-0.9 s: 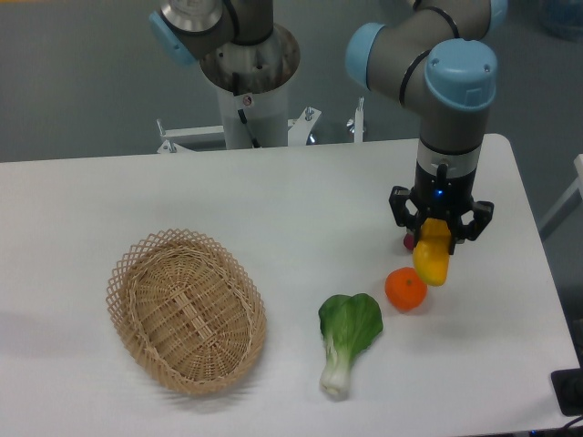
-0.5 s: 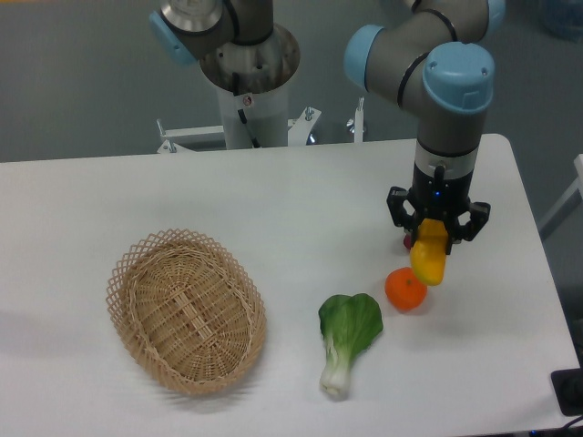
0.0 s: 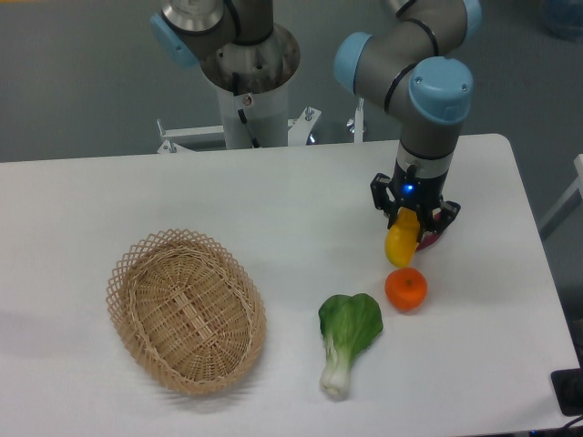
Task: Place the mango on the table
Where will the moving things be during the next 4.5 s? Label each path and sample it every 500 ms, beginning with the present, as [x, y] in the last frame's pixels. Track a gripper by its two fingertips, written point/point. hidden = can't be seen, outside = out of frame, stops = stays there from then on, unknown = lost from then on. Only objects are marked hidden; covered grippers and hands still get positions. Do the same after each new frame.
yellow mango: [403, 236] [385, 226] [370, 224] [363, 225] [363, 227] [369, 232] stops
gripper: [413, 234]/[395, 226] [399, 226]/[384, 216] [382, 226]/[368, 214] [375, 227]/[360, 214] [374, 228]/[358, 214] [392, 237]/[357, 208] [419, 236]/[379, 209] [463, 227]/[415, 205] [515, 203]/[457, 185] [535, 171]/[477, 150]

